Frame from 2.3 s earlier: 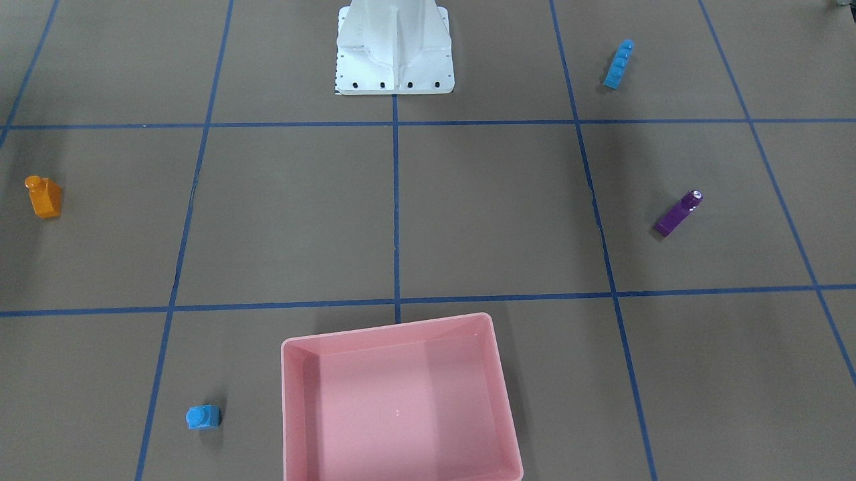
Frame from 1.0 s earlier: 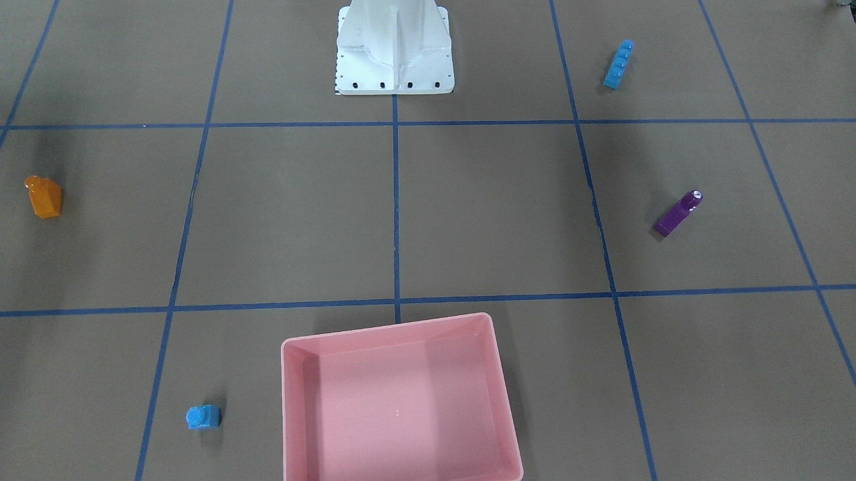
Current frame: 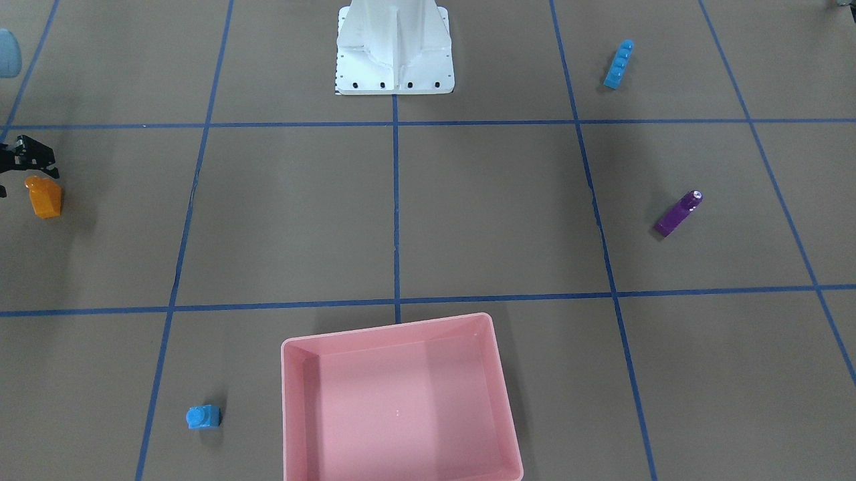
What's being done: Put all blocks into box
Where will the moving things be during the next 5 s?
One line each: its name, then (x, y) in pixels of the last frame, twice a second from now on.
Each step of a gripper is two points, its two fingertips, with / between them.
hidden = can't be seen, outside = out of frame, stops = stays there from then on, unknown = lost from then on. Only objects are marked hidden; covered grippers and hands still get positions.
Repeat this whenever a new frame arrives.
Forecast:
orange block: (44, 196) (43, 197) (41, 199) (25, 202) (11, 214) (23, 234) (86, 254) (153, 283) (229, 328) (307, 377) (366, 410)
purple block: (677, 214) (677, 214) (677, 214) (677, 214) (677, 214) (677, 214) (677, 214) (677, 214) (675, 203) (673, 189) (655, 186)
robot's left gripper: outside outside outside outside (830, 210)/(778, 188) (740, 212)/(695, 192) (705, 217)/(663, 198) (693, 220)/(661, 205) (676, 209)/(661, 202) (679, 190)/(663, 182) (668, 181)/(651, 173)
robot's right gripper: (58, 176)/(11, 193) (61, 183)/(15, 198) (53, 192)/(34, 199) (38, 191)/(20, 197) (19, 200)/outside (42, 223)/(21, 231) (106, 243)/(85, 250) (171, 270)/(149, 276) (239, 305)/(215, 311) (331, 340)/(306, 345) (374, 404)/(348, 410)

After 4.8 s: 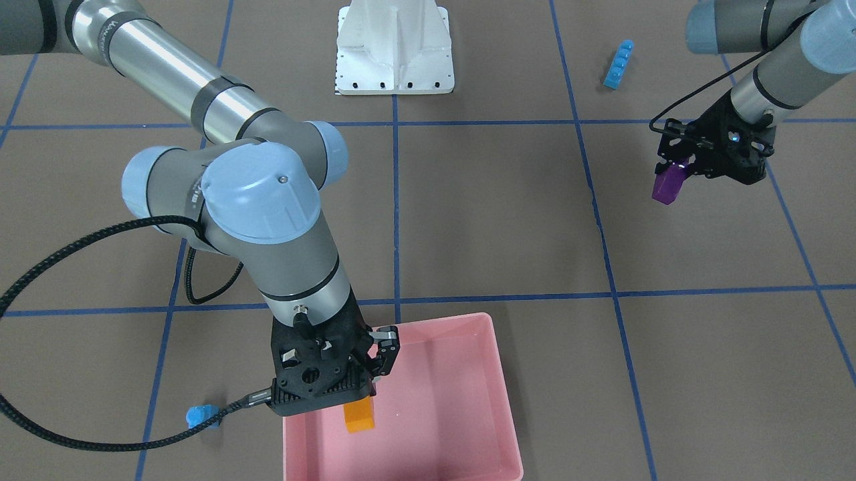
orange block: (358, 409) (380, 412) (388, 413) (388, 413) (388, 413) (380, 415) (370, 418) stops
purple block: (671, 180) (621, 197) (568, 253) (512, 332) (457, 412) (441, 424) (431, 425) stops
small blue block: (203, 417) (203, 417) (203, 417) (203, 417) (203, 417) (203, 417) (203, 417) (203, 417) (200, 419) (186, 426) (199, 426)
robot's left gripper: (675, 181)/(658, 173) (635, 190)/(616, 183) (528, 239)/(506, 232) (473, 341)/(449, 335) (462, 406)/(437, 402) (448, 414)/(423, 411) (463, 409)/(399, 400) (470, 376)/(402, 365) (558, 289)/(493, 275) (661, 209)/(601, 193) (712, 159)/(657, 142)
robot's right gripper: (369, 387)/(344, 392) (381, 412)/(335, 421) (309, 404)/(235, 423) (224, 397)/(154, 425) (211, 388)/(148, 411) (223, 386)/(163, 404) (226, 402)/(166, 419) (225, 412)/(170, 427) (224, 413)/(178, 424) (213, 421)/(191, 425) (189, 428)/(165, 432)

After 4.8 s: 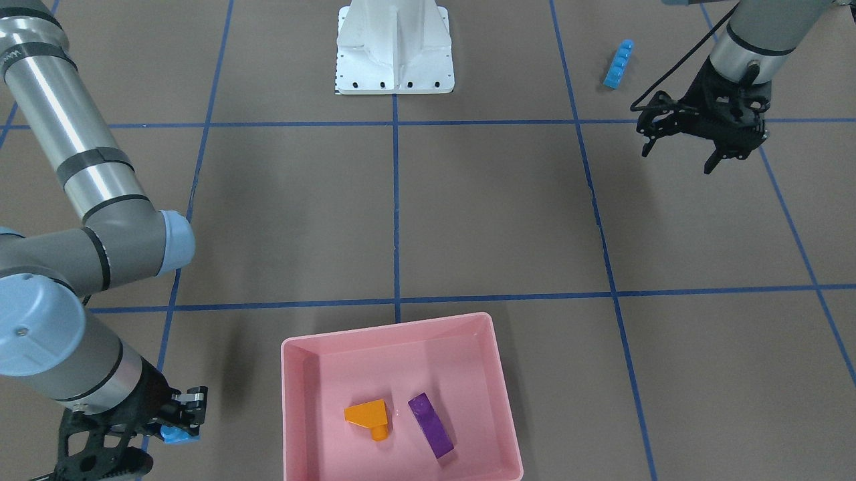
small blue block: (177, 430) (243, 418) (308, 408) (351, 411) (359, 425) (366, 440) (373, 455) stops
robot's left gripper: (704, 171)/(647, 155) (703, 144)/(654, 126) (679, 116)/(636, 102) (661, 95)/(621, 81) (641, 78)/(603, 67) (637, 75)/(601, 65) (636, 74)/(603, 65) (634, 75)/(604, 67) (627, 75)/(611, 70) (625, 60)/(611, 56) (626, 56)/(611, 52)
robot's right gripper: (197, 429)/(173, 434) (220, 423)/(193, 425) (326, 408)/(301, 408) (369, 415)/(344, 415) (379, 424)/(336, 424) (394, 422)/(324, 423) (389, 428)/(317, 429) (373, 401)/(297, 402) (283, 292)/(195, 298) (128, 207)/(35, 217) (69, 194)/outside

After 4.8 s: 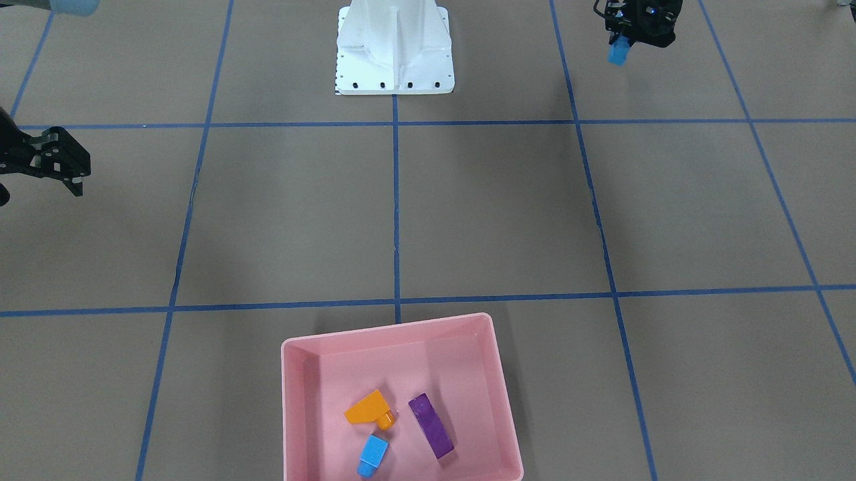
orange block: (370, 410) (370, 410) (370, 410) (370, 410) (370, 410) (370, 410) (370, 410) (370, 410) (359, 412) (346, 413) (346, 413)
purple block: (431, 425) (431, 425) (431, 425) (431, 425) (431, 425) (431, 425) (431, 425) hidden hidden (445, 410) (445, 410)
small blue block: (373, 456) (373, 456) (373, 456) (373, 456) (373, 456) (373, 456) (373, 456) (373, 456) (361, 458) (349, 461) (349, 461)
long blue studded block: (622, 41) (613, 83) (571, 171) (524, 265) (492, 341) (483, 391) (473, 441) (453, 439) (422, 438) (399, 441) (400, 442)
robot's left gripper: (625, 50)/(611, 46) (619, 89)/(602, 85) (590, 157)/(569, 155) (541, 241)/(518, 242) (502, 390)/(479, 401) (502, 443)/(480, 456) (494, 453)/(471, 466) (473, 450)/(451, 462) (444, 422)/(419, 433) (452, 403)/(393, 425) (448, 399)/(388, 420)
robot's right gripper: (80, 191)/outside (45, 194)/outside (4, 170)/outside outside outside outside outside outside outside outside outside

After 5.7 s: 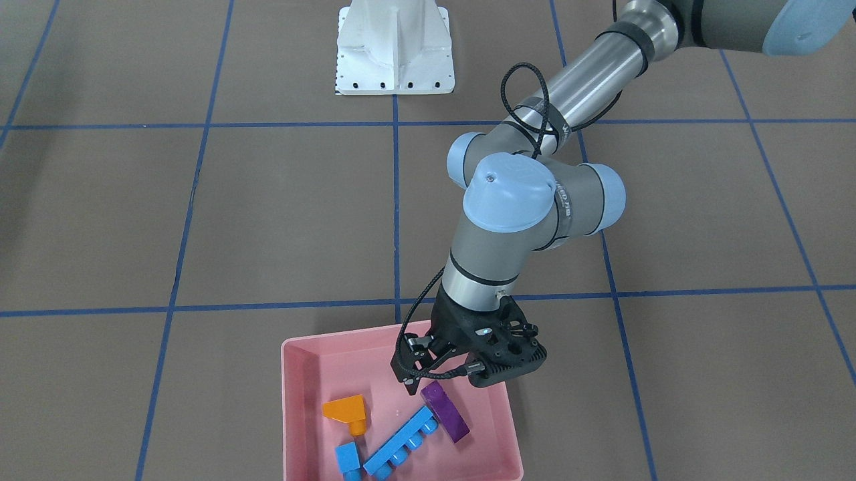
green block: hidden hidden hidden (272, 398) (283, 410) (300, 428) (317, 446) stops
robot's left gripper: (468, 373)/(413, 389) (578, 321)/(529, 327) (712, 250)/(662, 252) (807, 213)/(752, 213) (844, 203)/(786, 201) outside/(802, 200) outside/(829, 193) outside outside stops
robot's right gripper: outside outside (74, 289)/(47, 296) (256, 363)/(232, 368) (329, 396)/(303, 400) (357, 395)/(293, 404) (226, 368)/(145, 385) (28, 306)/outside outside outside outside

